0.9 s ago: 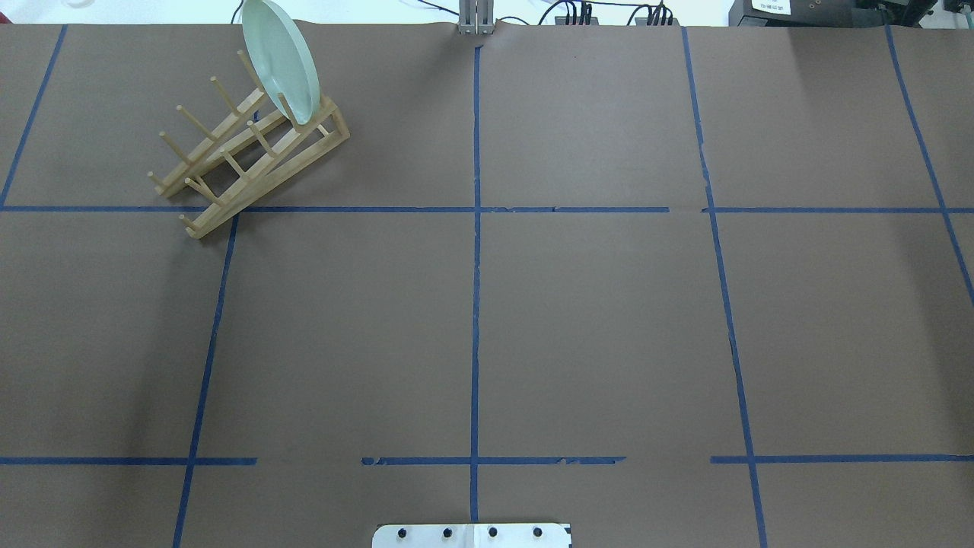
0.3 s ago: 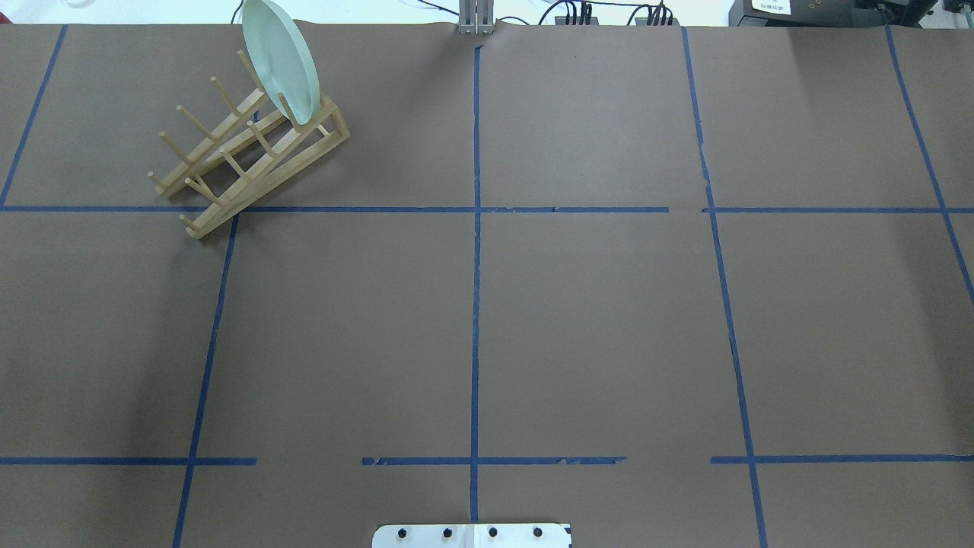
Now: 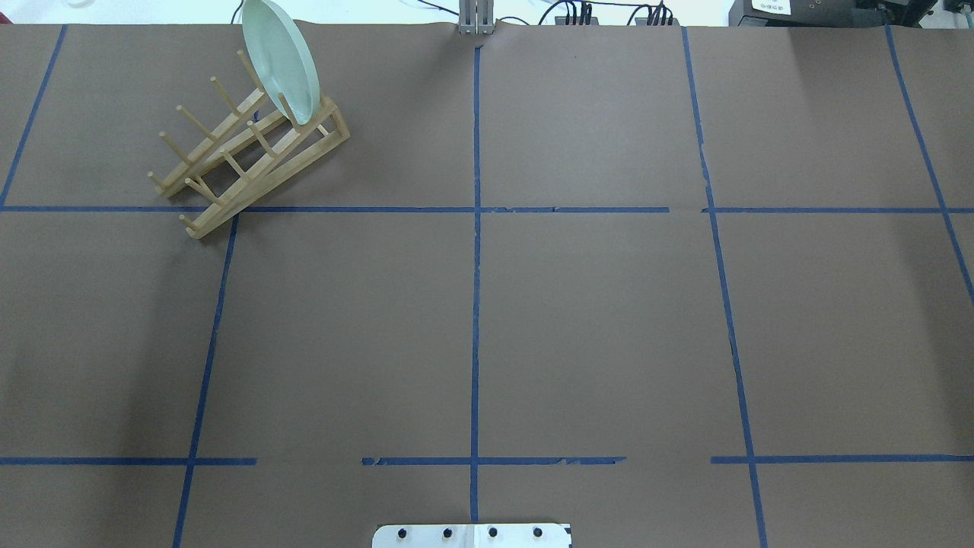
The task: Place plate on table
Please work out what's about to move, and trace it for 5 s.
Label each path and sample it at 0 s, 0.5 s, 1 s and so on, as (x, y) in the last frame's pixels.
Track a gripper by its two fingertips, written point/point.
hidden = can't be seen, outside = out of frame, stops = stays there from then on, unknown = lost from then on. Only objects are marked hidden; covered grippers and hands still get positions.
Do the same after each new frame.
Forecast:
pale green plate: (282, 59) (282, 59) (282, 59) (282, 59) (282, 59) (282, 59) (285, 47) (301, 27) (343, 93) (361, 195) (347, 261)
black robot gripper: outside outside (116, 47)/(110, 37) (192, 32)/(185, 21) (245, 32)/(242, 21) (274, 29)/(283, 10) (273, 9)/(285, 2) outside (365, 100)/(388, 90) (374, 164)/(389, 154) (381, 240)/(389, 231)

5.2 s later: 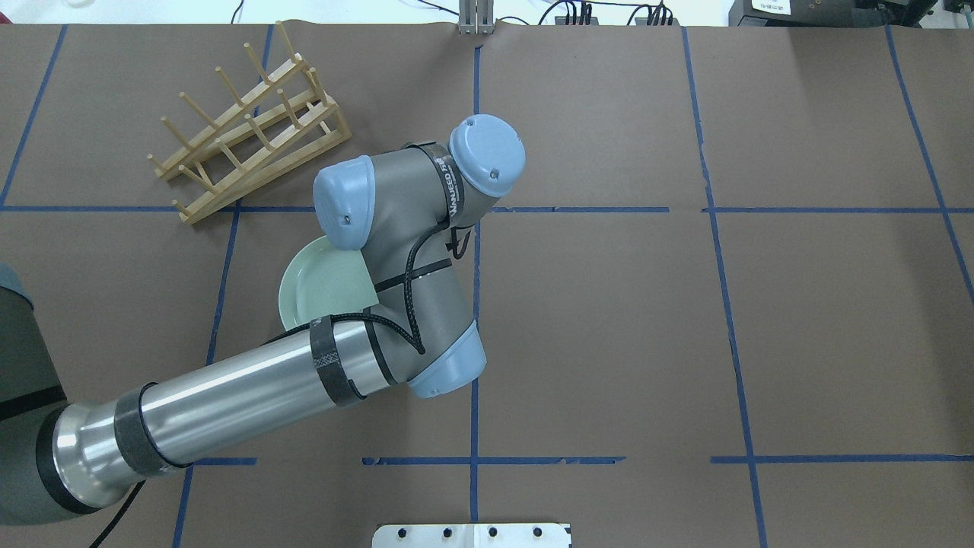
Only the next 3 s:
pale green plate: (339, 291) (336, 320) (336, 333) stops
black robot gripper: (382, 269)/(388, 262) (350, 221)/(361, 212) (309, 127)/(326, 115) (67, 81)/(65, 64) outside outside outside

